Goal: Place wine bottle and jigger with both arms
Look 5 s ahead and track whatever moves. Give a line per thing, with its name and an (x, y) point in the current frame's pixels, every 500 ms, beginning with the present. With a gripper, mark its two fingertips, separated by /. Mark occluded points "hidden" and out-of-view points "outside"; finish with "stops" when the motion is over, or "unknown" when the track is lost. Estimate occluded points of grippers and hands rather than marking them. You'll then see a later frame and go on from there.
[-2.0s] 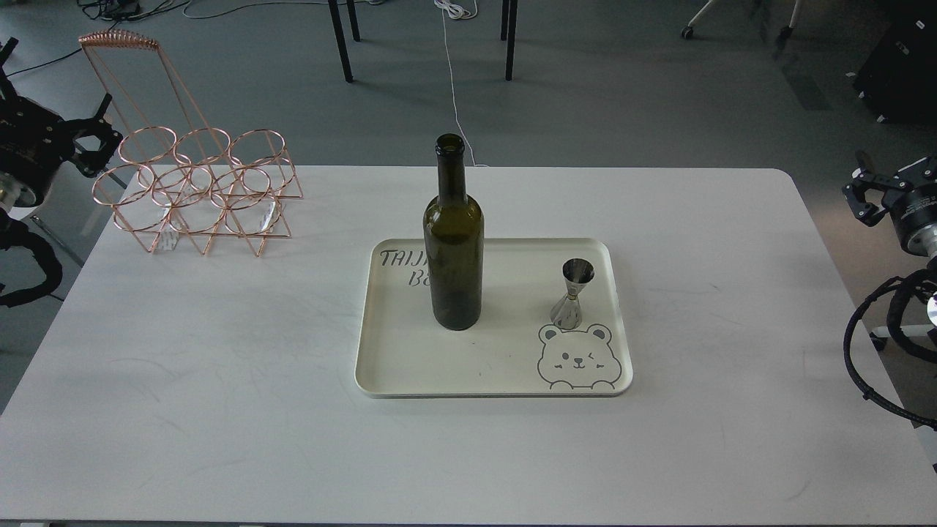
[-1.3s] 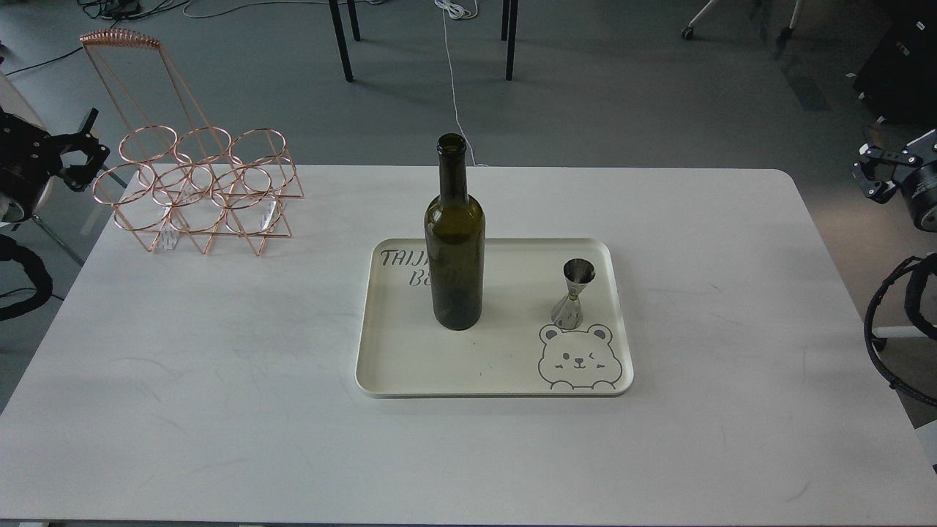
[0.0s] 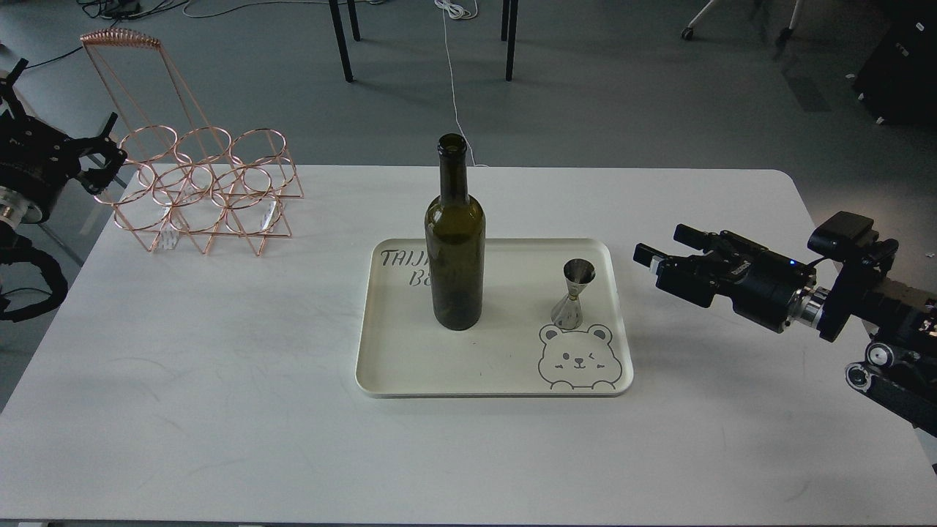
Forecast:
steel jigger: (572, 294) (572, 294) (572, 294) (572, 291) (615, 254) (754, 272) (766, 288) (756, 293) stops
robot's left gripper: (25, 66)/(107, 111) (30, 63)/(113, 109) (24, 60)/(107, 107) (18, 57)/(102, 104) (13, 52)/(98, 100) outside/(76, 94) outside/(75, 83) outside/(63, 70) outside/(4, 53) outside (299, 76)/(252, 70)
robot's right gripper: (634, 262)/(670, 243) (584, 308)/(619, 283) (545, 300)/(566, 282) (544, 284)/(547, 281) (605, 234)/(609, 231) (737, 251)/(742, 249) (739, 274)/(758, 271) (732, 294)/(767, 290) (842, 234)/(890, 244) (896, 39)/(900, 89) outside/(888, 70)

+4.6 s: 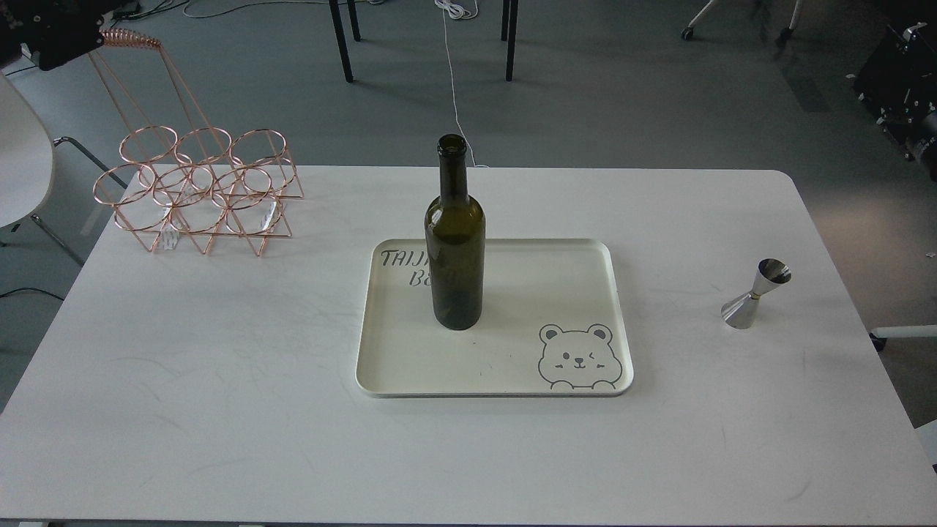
dark green wine bottle: (454, 246) (454, 246) (454, 246) (454, 246) (450, 237) (430, 188) (317, 136) (210, 108) (200, 109) (219, 134) (231, 159)
robot's left gripper: outside (338, 118)/(288, 94) (427, 199)/(382, 155) (473, 209)/(430, 164) (477, 178)/(455, 157) (467, 131)/(460, 124) (253, 18)/(244, 16) outside outside (199, 29)/(186, 26) (214, 63)/(169, 57)
robot's right gripper: (901, 21)/(879, 81) outside/(909, 68) outside/(926, 62) outside/(927, 59) outside/(935, 57) outside/(933, 60) outside outside outside stops

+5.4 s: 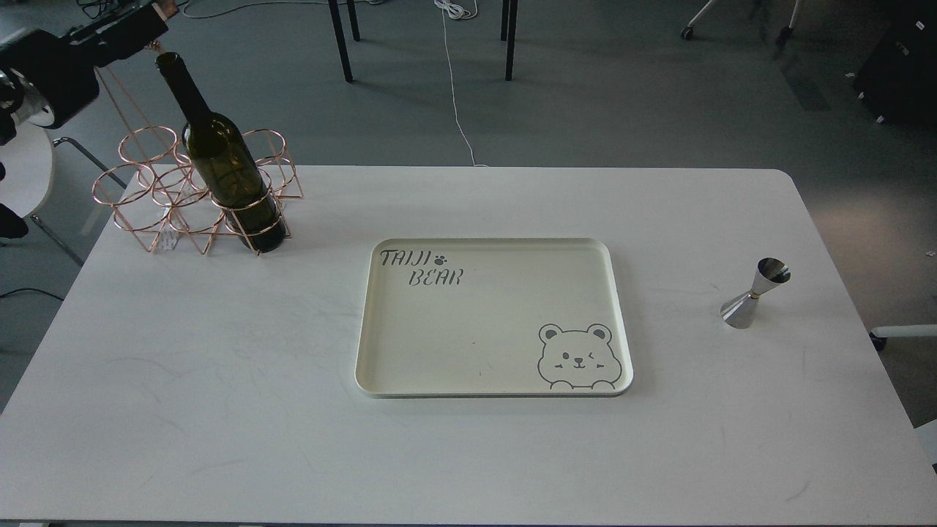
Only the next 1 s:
robot's left gripper: outside/(121, 17) outside outside/(52, 84)

